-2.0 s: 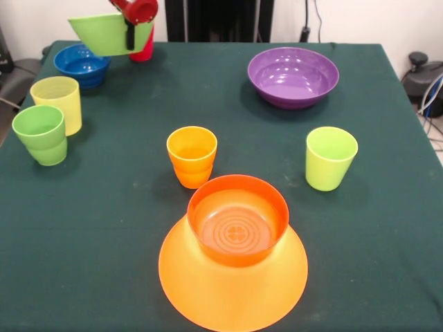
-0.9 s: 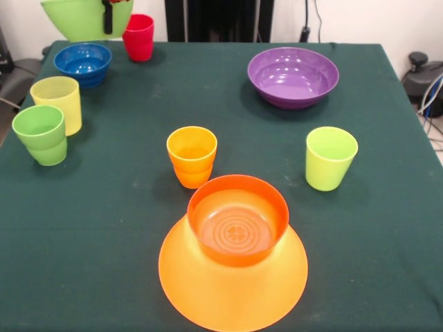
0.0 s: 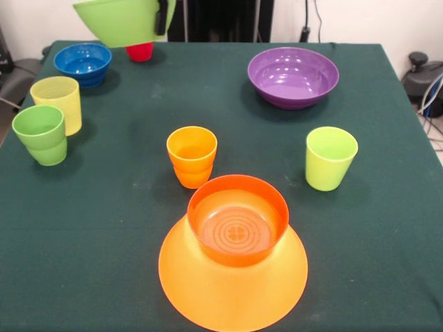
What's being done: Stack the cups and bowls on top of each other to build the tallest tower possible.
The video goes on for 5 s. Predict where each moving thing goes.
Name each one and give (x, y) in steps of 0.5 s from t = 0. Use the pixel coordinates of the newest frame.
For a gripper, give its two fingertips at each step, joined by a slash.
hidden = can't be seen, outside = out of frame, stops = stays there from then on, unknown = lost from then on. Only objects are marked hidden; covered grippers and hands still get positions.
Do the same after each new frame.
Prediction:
large green bowl: (125, 21) (135, 12) (156, 19) (194, 36) (251, 39) (278, 40) (270, 82) (272, 118) (282, 136) (271, 152) (260, 162)
gripper: (155, 33)/(155, 33) (178, 26)/(178, 26) (205, 32)/(205, 32) (242, 49)/(242, 49) (301, 58)/(301, 58) (342, 63)/(342, 63) (335, 107)/(335, 107) (332, 150)/(332, 150) (339, 170)/(339, 170) (327, 185)/(327, 185) (313, 199)/(313, 199)

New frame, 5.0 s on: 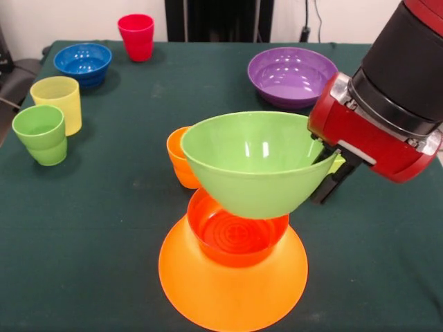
large green bowl: (260, 162) (249, 163) (244, 168) (241, 173) (240, 178) (239, 180) (239, 181) (239, 196) stops
gripper: (312, 199)/(312, 199) (300, 202)/(300, 202) (296, 207)/(296, 207) (291, 212)/(291, 212) (287, 217)/(287, 217) (285, 217)/(285, 217) (288, 219)/(288, 219) (304, 230)/(273, 210) (309, 228)/(277, 210) (315, 227)/(283, 209) (325, 225)/(290, 206)

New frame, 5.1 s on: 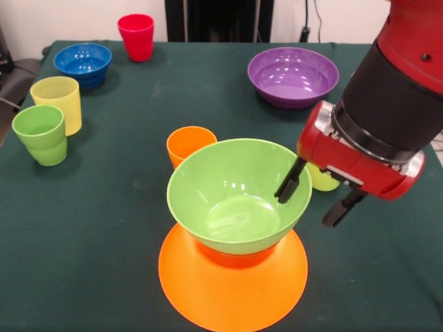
gripper: (325, 223)/(291, 205) (342, 212)/(303, 192) (343, 192)/(302, 172) (306, 158)/(268, 140) (283, 113)/(248, 95) (268, 47)/(236, 29) (267, 26)/(237, 12) (275, 32)/(249, 22) (287, 31)/(264, 22) (300, 36)/(279, 29) (313, 51)/(294, 43)

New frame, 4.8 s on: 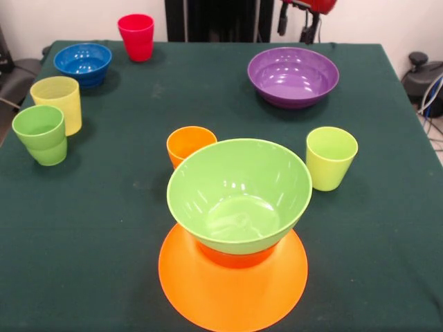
gripper: (308, 44)/(288, 37) (317, 56)/(298, 49) (318, 62)/(301, 54) (313, 60)/(296, 51) (307, 48)/(289, 38) (298, 57)/(278, 47) (260, 83)/(239, 72) (225, 87)/(204, 75) (201, 100)/(181, 88) (197, 127)/(177, 116) (207, 143)/(187, 132)

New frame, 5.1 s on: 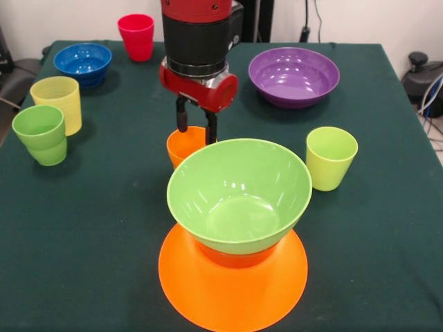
gripper: (207, 144)/(187, 133) (195, 150)/(175, 139) (173, 149)/(154, 137) (171, 148)/(153, 137) (173, 146)/(154, 135) (172, 137)/(153, 126) (171, 125)/(152, 114) (184, 117)/(166, 106) (200, 112)/(182, 103) (206, 113)/(186, 104) (198, 120)/(178, 111)

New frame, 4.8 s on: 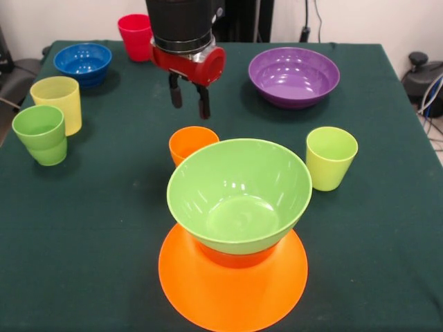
orange cup: (194, 156) (194, 156) (194, 156) (194, 156) (199, 156) (192, 157) (161, 148) (141, 135) (134, 125) stops
gripper: (203, 117)/(183, 108) (190, 128)/(170, 118) (187, 140)/(167, 130) (195, 149)/(176, 139) (185, 147)/(185, 147) (178, 147)/(178, 147) (152, 142)/(152, 142) (125, 126)/(125, 126) (119, 112)/(119, 112) (122, 113)/(122, 113) (123, 115)/(123, 115)

